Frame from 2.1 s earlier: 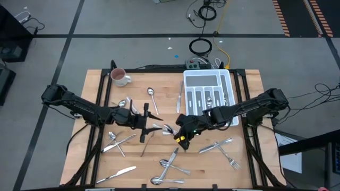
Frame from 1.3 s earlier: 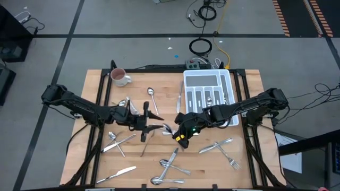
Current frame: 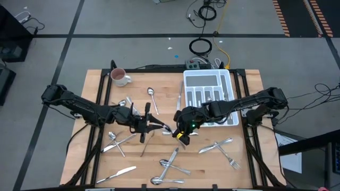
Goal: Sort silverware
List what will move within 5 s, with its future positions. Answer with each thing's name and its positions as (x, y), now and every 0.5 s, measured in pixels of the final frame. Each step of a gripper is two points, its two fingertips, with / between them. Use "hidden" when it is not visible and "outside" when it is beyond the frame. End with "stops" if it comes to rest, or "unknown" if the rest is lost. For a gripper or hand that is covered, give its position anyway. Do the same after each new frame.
large silver spoon: (175, 136) (175, 137) (176, 135) (177, 133) (177, 133) (176, 132) (179, 126) (192, 110) (206, 107) (210, 109) (210, 110)
robot's left gripper: (165, 125)/(164, 128) (165, 127)/(164, 129) (166, 125)/(165, 125) (166, 119)/(166, 119) (165, 121)/(165, 121) (165, 122)/(165, 122) (165, 115)/(165, 117) (164, 106)/(166, 113) (164, 105)/(166, 112) (163, 104)/(166, 111) (163, 102)/(166, 108)
robot's right gripper: (173, 135)/(173, 135) (173, 136)/(173, 136) (171, 136)/(171, 136) (171, 126)/(172, 123) (169, 123)/(170, 119) (166, 123)/(166, 120) (165, 117)/(165, 117) (184, 100)/(184, 100) (206, 96)/(206, 96) (211, 96)/(211, 96) (210, 99)/(210, 99)

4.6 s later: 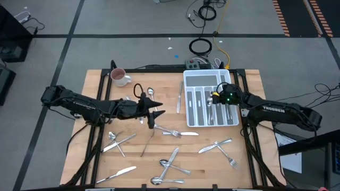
robot's left gripper: (163, 104)/(166, 111) (163, 101)/(166, 108) (163, 101)/(165, 108) (163, 101)/(165, 108) (159, 117)/(160, 124) (145, 122)/(149, 127) (144, 128)/(148, 132) (147, 134)/(151, 138) (148, 140)/(150, 141) (152, 139)/(152, 139) (148, 113)/(148, 114)
robot's right gripper: (211, 96)/(211, 96) (210, 98)/(210, 98) (209, 98)/(211, 98) (211, 95)/(213, 93) (210, 116)/(211, 113) (200, 122)/(201, 120) (196, 123)/(197, 120) (196, 123)/(197, 120) (196, 123)/(197, 120) (194, 123)/(195, 120) (179, 105)/(181, 104)

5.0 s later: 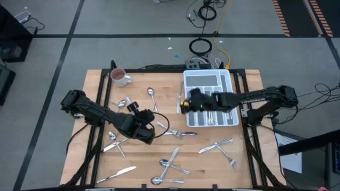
silver fork: hidden (150, 103) (150, 94) (153, 90) (155, 86) (157, 83) stops
robot's left gripper: (148, 113)/(148, 114) (153, 99)/(153, 99) (151, 86)/(151, 86) (154, 86)/(154, 86) (159, 85)/(158, 85) (160, 83)/(160, 83) (162, 81)/(162, 81) (162, 81)/(162, 82) stops
robot's right gripper: (179, 105)/(181, 104) (169, 86)/(170, 87) (169, 89)/(171, 90) (170, 88)/(172, 89) (170, 88)/(172, 89) (170, 89)/(172, 90) (171, 90)/(171, 91) (171, 90)/(171, 90) stops

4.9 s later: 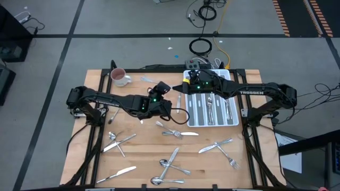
silver fork: (159, 83) (160, 82) (183, 76) (216, 89) (226, 91) (227, 95) (227, 99) (234, 104) (234, 108) (229, 107) (228, 107)
robot's left gripper: (164, 83)/(163, 83) (163, 82)/(163, 86) (147, 79)/(150, 85) (141, 82)/(145, 87) (141, 83)/(145, 88) stops
robot's right gripper: (172, 88)/(172, 88) (174, 83)/(174, 83) (195, 75)/(195, 75) (224, 88)/(224, 88) (238, 83)/(238, 83) (234, 85)/(234, 85) (231, 86)/(231, 86) (236, 94)/(236, 94) (235, 98)/(235, 98) (229, 93)/(229, 93) (227, 93)/(227, 93)

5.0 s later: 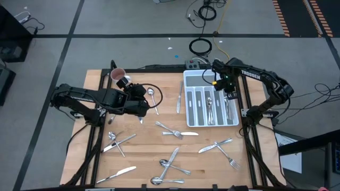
robot's left gripper: (140, 85)/(144, 90) (140, 85)/(144, 90) (139, 86)/(144, 90) (129, 95)/(133, 97) (130, 102)/(132, 107) (130, 102)/(132, 107) (126, 104)/(130, 104) (127, 105)/(132, 107) (129, 106)/(132, 109) (129, 109)/(131, 114) (130, 110)/(131, 114)
robot's right gripper: (227, 93)/(227, 93) (226, 93)/(226, 90) (223, 82)/(224, 79) (217, 59)/(219, 57) (216, 59)/(218, 56) (215, 59)/(218, 57) stops

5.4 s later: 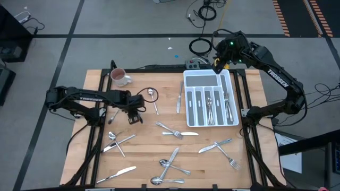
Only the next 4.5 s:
silver fork: (125, 108) (125, 108) (125, 108) (125, 108) (125, 108) (126, 109) (131, 110) (150, 103) (179, 90) (203, 92)
robot's left gripper: (135, 108)/(136, 113) (135, 107)/(135, 112) (134, 111)/(132, 115) (136, 111)/(133, 115) (135, 112)/(133, 116) (133, 113)/(133, 113) (148, 102)/(148, 102) (161, 86)/(161, 86) (174, 68)/(174, 68) (202, 72)/(202, 72)
robot's right gripper: (213, 58)/(215, 55) (213, 58)/(215, 55) (213, 58)/(215, 55) (213, 58)/(215, 55) (213, 58)/(215, 55) (212, 58)/(215, 55) (212, 57)/(215, 55) (208, 61)/(210, 59) (202, 64)/(203, 62) (222, 62)/(223, 60)

